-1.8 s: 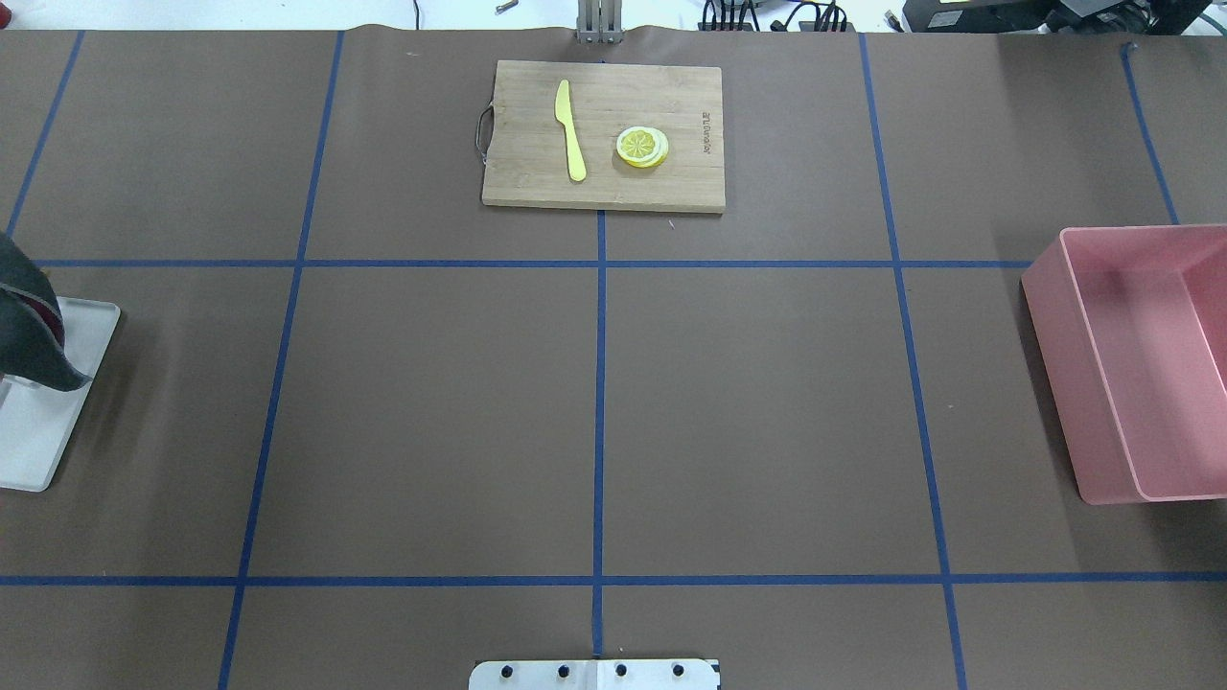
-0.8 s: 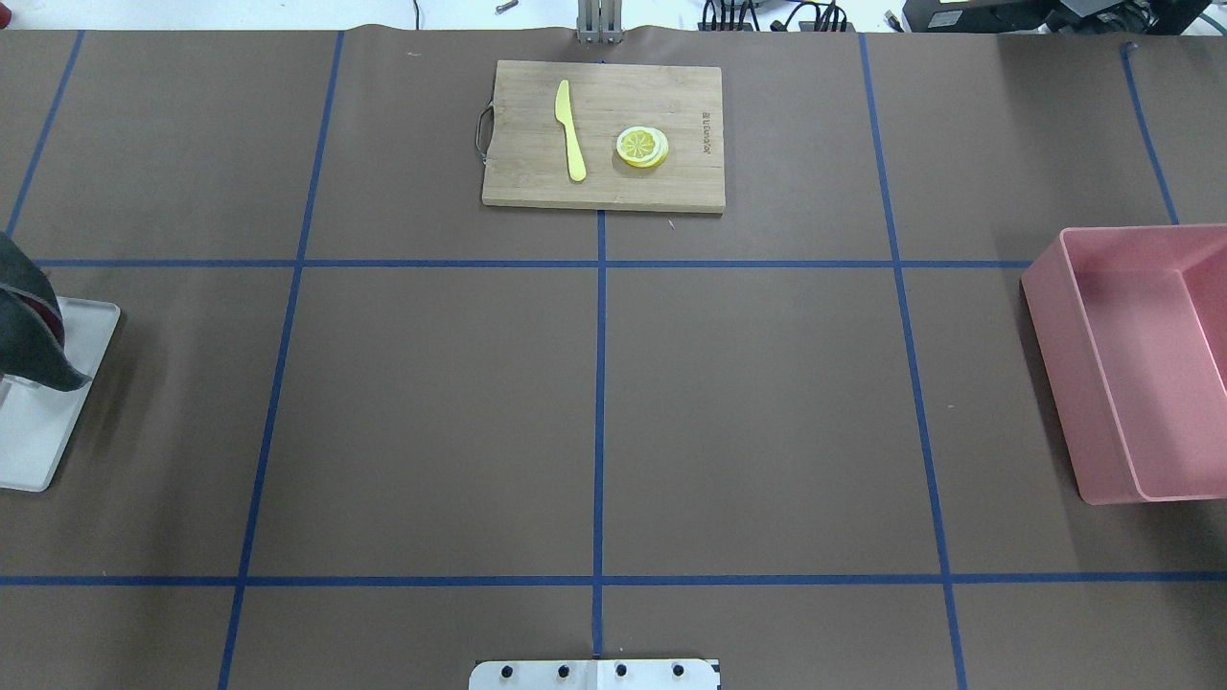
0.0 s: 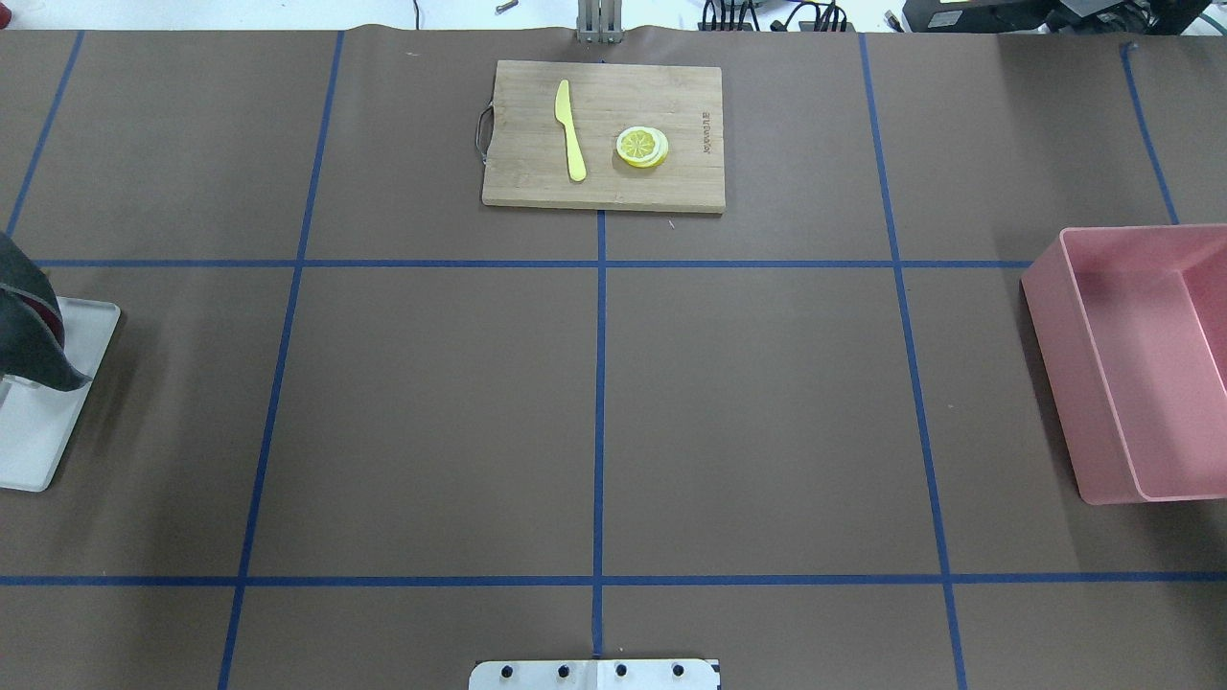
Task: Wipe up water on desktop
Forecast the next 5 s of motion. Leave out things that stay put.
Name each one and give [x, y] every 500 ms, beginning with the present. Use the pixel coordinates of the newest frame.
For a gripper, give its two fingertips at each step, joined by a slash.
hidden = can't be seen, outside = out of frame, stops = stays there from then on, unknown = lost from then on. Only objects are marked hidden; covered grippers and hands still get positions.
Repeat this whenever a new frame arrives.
pink and grey cloth: [25, 318] [25, 318] [25, 318] [25, 318] [25, 318] [25, 318] [25, 318] [25, 318] [27, 313] [47, 274] [120, 171]

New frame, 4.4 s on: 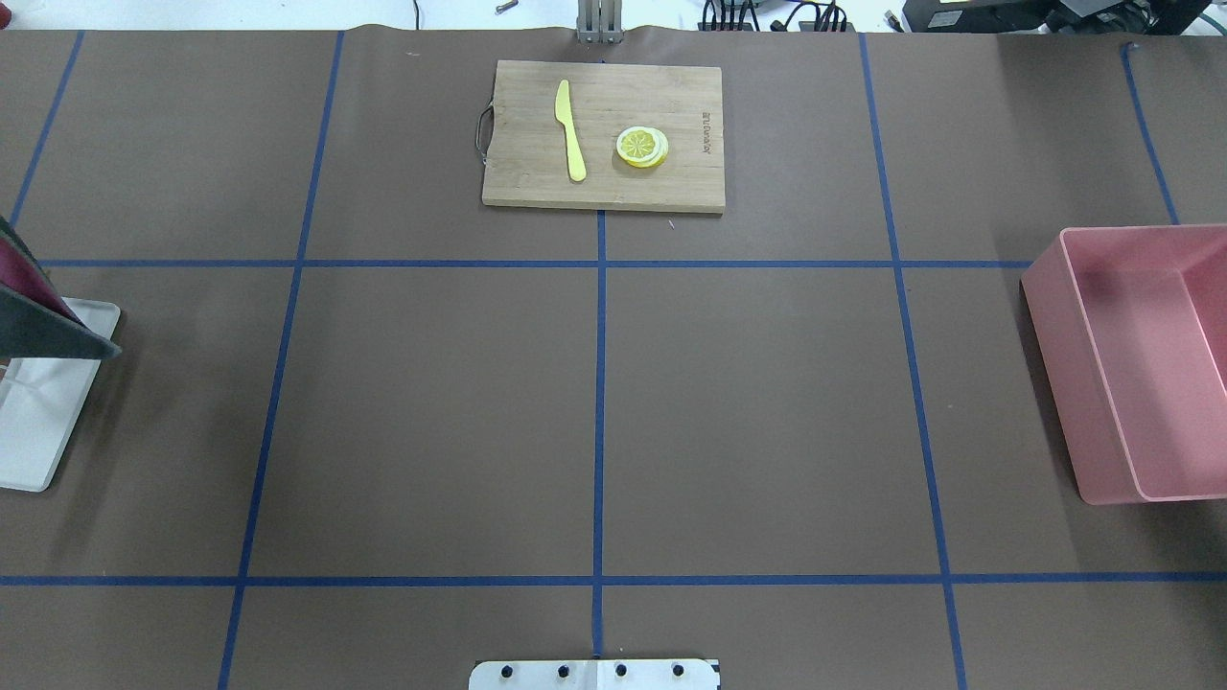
pink and grey cloth: [31, 297] [107, 189] [156, 140] [327, 164] [405, 189] [472, 213] [526, 224] [558, 207] [575, 200] [582, 205] [590, 220]
left gripper: outside [15, 109]/[12, 119] [70, 56]/[64, 68] [239, 90]/[233, 101] [347, 105]/[341, 116] [447, 118]/[441, 128] [523, 123]/[517, 132] [551, 111]/[546, 121] [567, 107]/[562, 117] [573, 119]/[568, 129] [585, 137]/[579, 147]
right gripper: outside outside outside outside outside outside [764, 258]/[768, 236] [652, 358]/[656, 328] [604, 399]/[608, 365] [619, 373]/[620, 338] [632, 355]/[635, 320]

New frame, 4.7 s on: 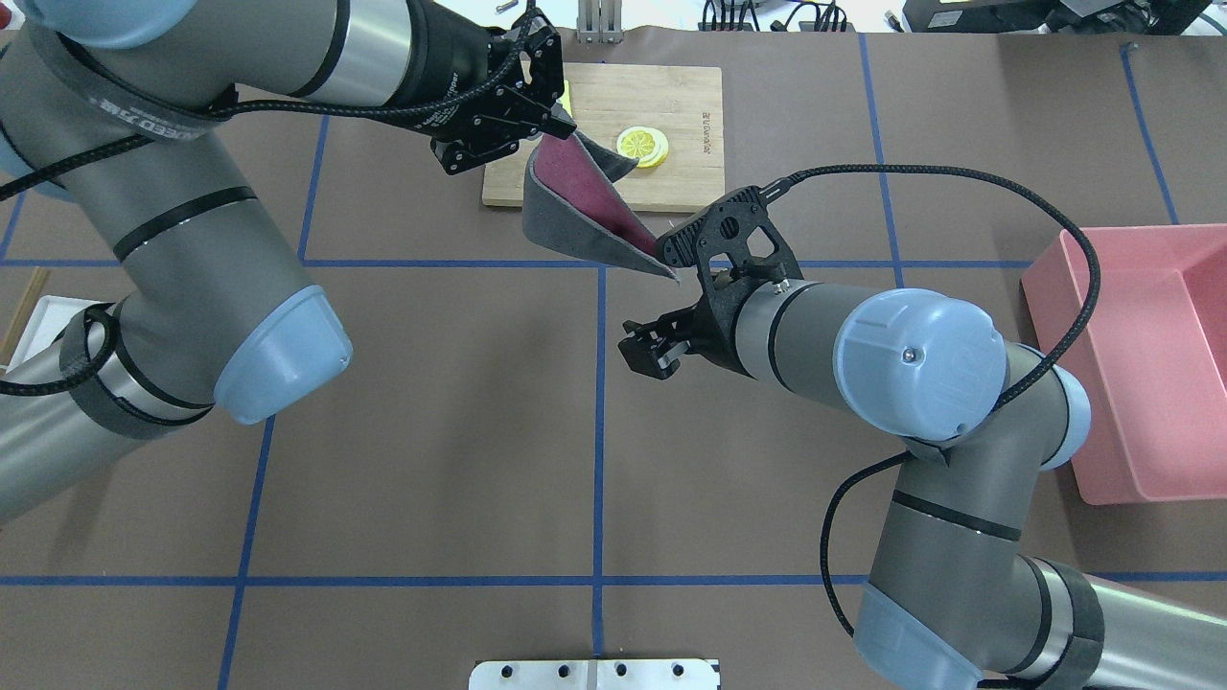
pink and grey cloth: [585, 207] [593, 227] [602, 248] [606, 248] [604, 244] [606, 264] [609, 291] [689, 352] [659, 343] [651, 337] [653, 335]
left gripper: [575, 125]/[569, 134] [590, 144]/[584, 154] [606, 163]/[598, 175] [610, 170]/[602, 180] [608, 171]/[602, 182] [600, 168]/[587, 186] [589, 164]/[566, 192] [540, 120]/[470, 183] [415, 95]/[333, 132] outside outside
right gripper: [627, 360]/[627, 326] [635, 352]/[639, 317] [642, 343]/[651, 309] [651, 336]/[659, 302] [659, 331]/[665, 296] [665, 327]/[671, 295] [670, 323]/[676, 295] [676, 319]/[682, 293] [683, 314]/[690, 290] stops

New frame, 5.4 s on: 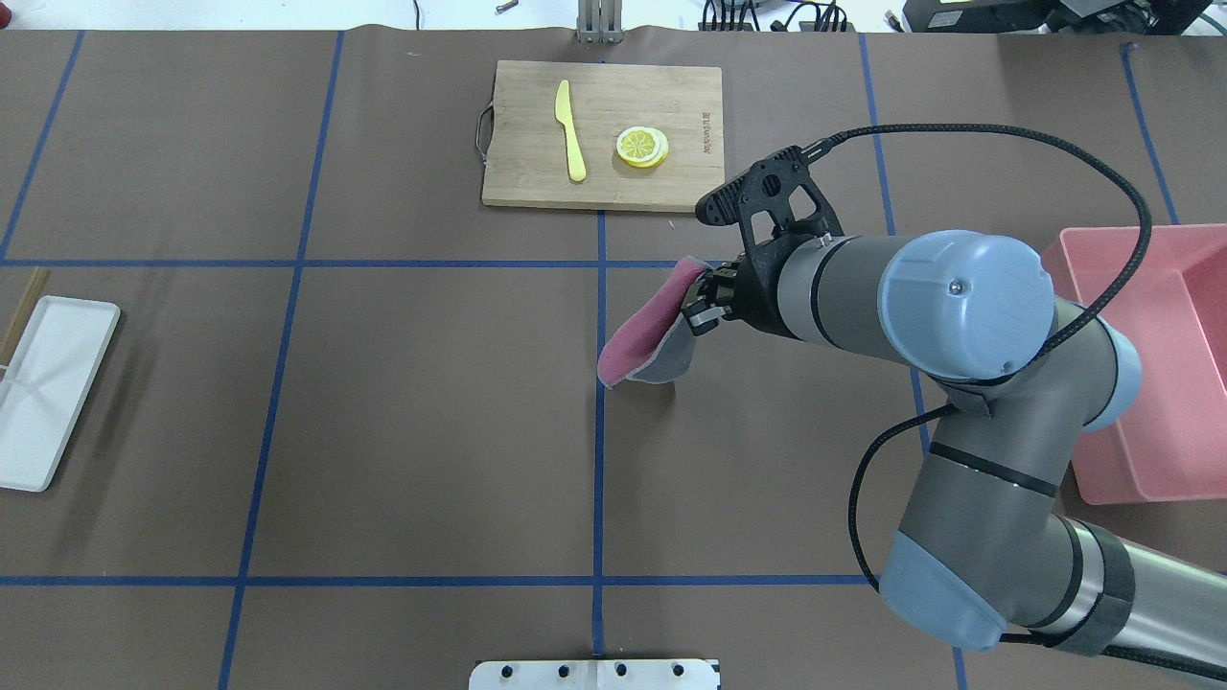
pink and grey cloth: [654, 333] [671, 329] [705, 329] [792, 350] [893, 393] [862, 420] [708, 430] [583, 440] [578, 453] [660, 456] [780, 466]
right gripper: [688, 310]/[696, 288] [704, 304]/[712, 282] [749, 313]/[757, 294] [850, 354]/[860, 337] [941, 411]/[948, 393] [888, 438]/[891, 420] [712, 441]/[713, 424] [573, 446]/[573, 430] [590, 463]/[590, 446] [706, 474]/[710, 457] [831, 470]/[833, 453]

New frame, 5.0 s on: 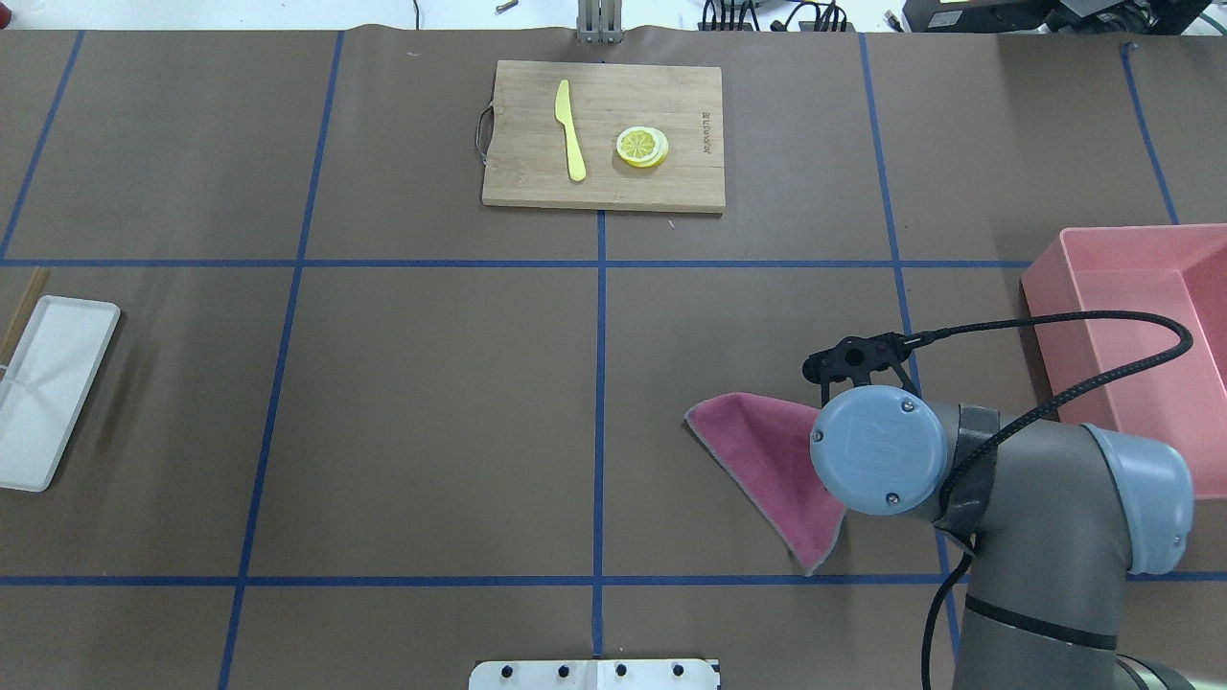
pink and grey cloth: [778, 466] [794, 470] [810, 474] [826, 479] [754, 454] [670, 427] [718, 381] [852, 310] [1034, 281] [1156, 302] [1188, 341]
right gripper: [832, 470]/[834, 452] [816, 479]/[817, 462] [800, 488]/[801, 471] [784, 497]/[784, 480] [707, 471]/[707, 453] [623, 439]/[623, 422] [695, 362]/[695, 345] [878, 275]/[876, 256] outside outside outside

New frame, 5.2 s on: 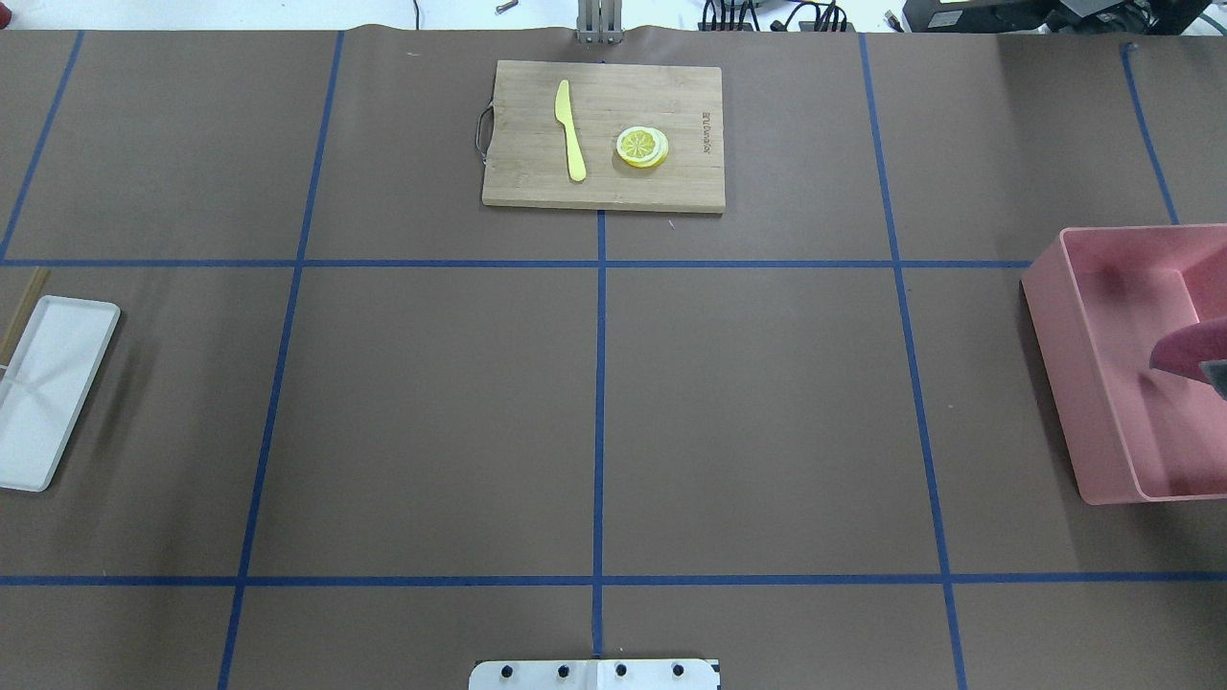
pink and grey cloth: [1202, 357] [1170, 375] stops

